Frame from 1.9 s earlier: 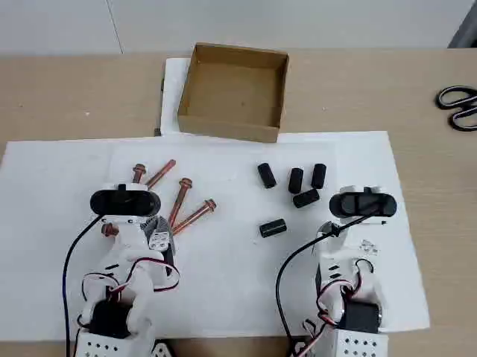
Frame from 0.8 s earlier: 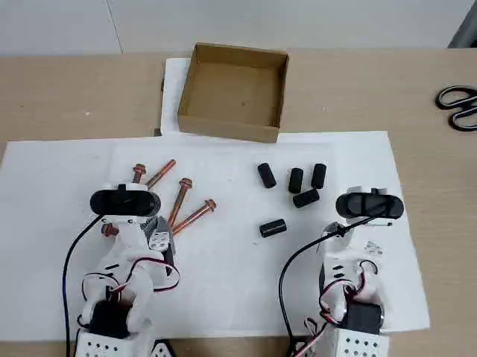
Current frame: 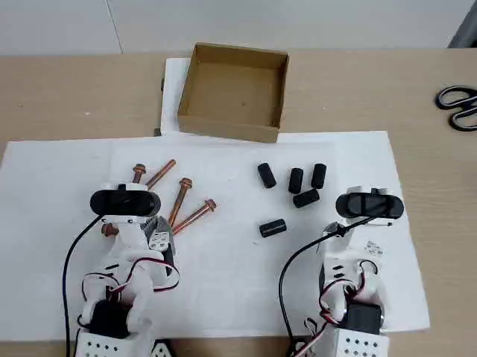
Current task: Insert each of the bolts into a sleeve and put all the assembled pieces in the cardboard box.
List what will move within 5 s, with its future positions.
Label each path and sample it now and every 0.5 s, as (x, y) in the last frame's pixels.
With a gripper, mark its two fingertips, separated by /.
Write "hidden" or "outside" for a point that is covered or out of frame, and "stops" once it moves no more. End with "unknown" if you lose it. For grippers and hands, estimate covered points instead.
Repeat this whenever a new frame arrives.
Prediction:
left gripper: (154, 216)/(160, 216) (151, 206)/(157, 206) (138, 190)/(145, 190) (136, 174)/(144, 174) (125, 186)/(133, 187) (123, 194)/(132, 195) (124, 196)/(133, 197) (135, 202)/(145, 205) stops
right gripper: (334, 223)/(341, 223) (340, 214)/(347, 214) (353, 202)/(361, 203) (344, 189)/(353, 191) (331, 195)/(341, 195) (326, 182)/(341, 184) (305, 161)/(326, 161) (309, 166)/(332, 169) (306, 172)/(329, 174) (305, 174)/(327, 176) (308, 175)/(324, 177)

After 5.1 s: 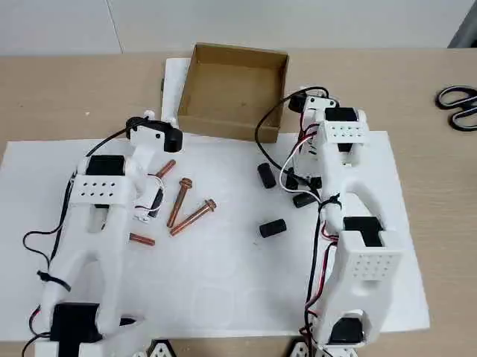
black sleeve: (317, 176) (322, 176) (334, 174) (351, 178) (359, 182) (358, 182) (358, 182) (358, 182) (358, 183) hidden hidden
copper bolt: (179, 202) (179, 202) (179, 202) (179, 202) (179, 202) (179, 202) (178, 201) (174, 200) (173, 201) (172, 194) (171, 183)
left gripper: (135, 202)/(145, 205) (135, 204)/(146, 208) (133, 194)/(148, 198) (142, 190)/(160, 195) (161, 188)/(182, 194) (170, 189)/(191, 194) (172, 187)/(192, 192) (170, 187)/(184, 191) (170, 188)/(182, 191) (170, 181)/(181, 184) (169, 167)/(181, 170)
right gripper: (309, 176)/(323, 177) (315, 175)/(329, 176) (327, 173)/(342, 175) (343, 176)/(358, 179) (351, 179)/(366, 182) stops

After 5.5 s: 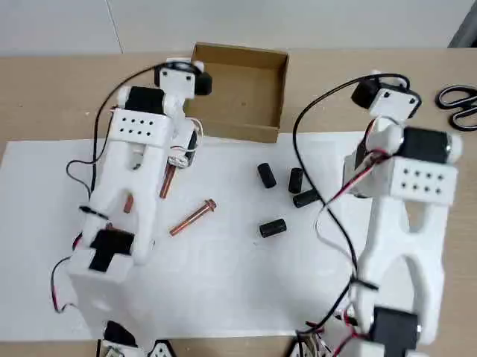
black sleeve: hidden hidden (316, 187) hidden (254, 208) (252, 209) (252, 210) (251, 210) (249, 209) (244, 213) (243, 214)
copper bolt: (170, 172) (172, 154) (176, 141) (191, 152) (210, 167) (225, 179) (239, 189) (238, 189) (228, 183) (226, 181) (227, 185)
left gripper: (168, 153)/(180, 156) (168, 138)/(180, 139) (168, 128)/(181, 127) (177, 140)/(193, 136) (195, 158)/(212, 152) (212, 169)/(229, 163) (226, 180)/(243, 175) (225, 179)/(242, 175) (215, 170)/(232, 165) (213, 167)/(229, 162) (215, 173)/(231, 168)
right gripper: (353, 176)/(369, 181) (328, 183)/(344, 184) (299, 191)/(315, 188) (262, 202)/(277, 194) (247, 214)/(262, 205) (244, 215)/(259, 206) (244, 215)/(259, 206) (244, 215)/(259, 206) (242, 214)/(257, 205) (236, 218)/(251, 209) (235, 219)/(250, 210)

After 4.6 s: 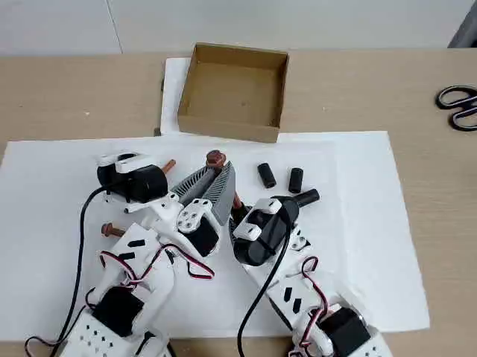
black sleeve: (242, 214) (243, 214) (245, 214) (241, 216) (241, 216) (245, 215) (249, 215) (252, 214) (263, 210) (295, 192) (295, 165)
copper bolt: (226, 181) (227, 186) (237, 203) (237, 212) (239, 214) (243, 214) (248, 214) (251, 212) (263, 208) (295, 189) (295, 161)
left gripper: (212, 167)/(229, 162) (215, 174)/(231, 170) (225, 193)/(242, 189) (226, 202)/(243, 200) (227, 203)/(245, 205) (228, 200)/(247, 210) (229, 197)/(249, 216) (223, 188)/(241, 205) (185, 167)/(197, 168) (137, 178)/(143, 178) (138, 190)/(145, 190)
right gripper: (235, 219)/(250, 210) (236, 219)/(250, 210) (237, 219)/(252, 211) (234, 220)/(248, 212) (234, 220)/(248, 212) (238, 220)/(252, 212) (241, 219)/(256, 211) (245, 218)/(260, 210) (256, 214)/(271, 207) (286, 194)/(303, 190) (287, 168)/(303, 164)

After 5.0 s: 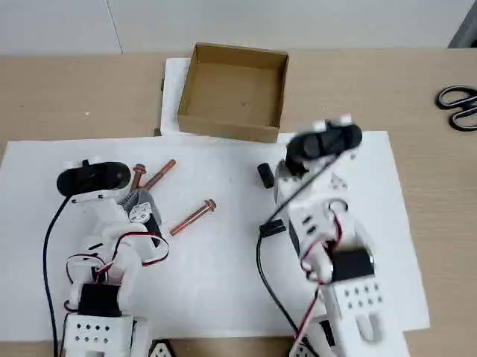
black sleeve: (295, 165) (277, 91) hidden hidden hidden hidden hidden hidden hidden hidden (271, 109)
copper bolt: (295, 161) (277, 88) hidden hidden hidden (269, 98) hidden hidden hidden (269, 98) (269, 98)
left gripper: (138, 190)/(145, 190) (139, 190)/(145, 190) (146, 191)/(153, 191) (153, 192)/(160, 192) (160, 193)/(167, 193) stops
right gripper: (287, 168)/(303, 164) (268, 96)/(285, 91) (265, 97)/(282, 93) (262, 98)/(279, 94) (259, 100)/(277, 96) (260, 119)/(282, 117) (260, 147)/(282, 144) (258, 159)/(280, 156) (255, 168)/(277, 164) (254, 175)/(274, 170) (257, 178)/(274, 173)

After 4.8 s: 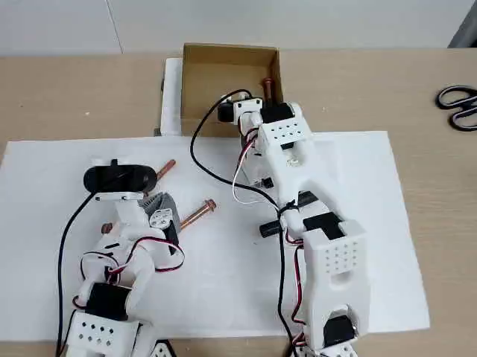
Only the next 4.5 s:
black sleeve: (267, 176) (267, 176) (275, 170) (337, 160) (350, 193) (348, 216) (347, 221) stops
left gripper: (160, 193)/(167, 193) (160, 191)/(166, 191) (158, 176)/(164, 177) (172, 199)/(179, 199) (170, 193)/(177, 194) (183, 189)/(194, 192) (184, 192)/(198, 198) (187, 196)/(203, 205) (189, 202)/(206, 214) (192, 207)/(208, 220)
right gripper: (256, 178)/(274, 173) (258, 178)/(274, 173) (267, 172)/(282, 168) (329, 159)/(345, 160) (342, 191)/(358, 194) (340, 214)/(357, 217) (339, 219)/(356, 221) stops

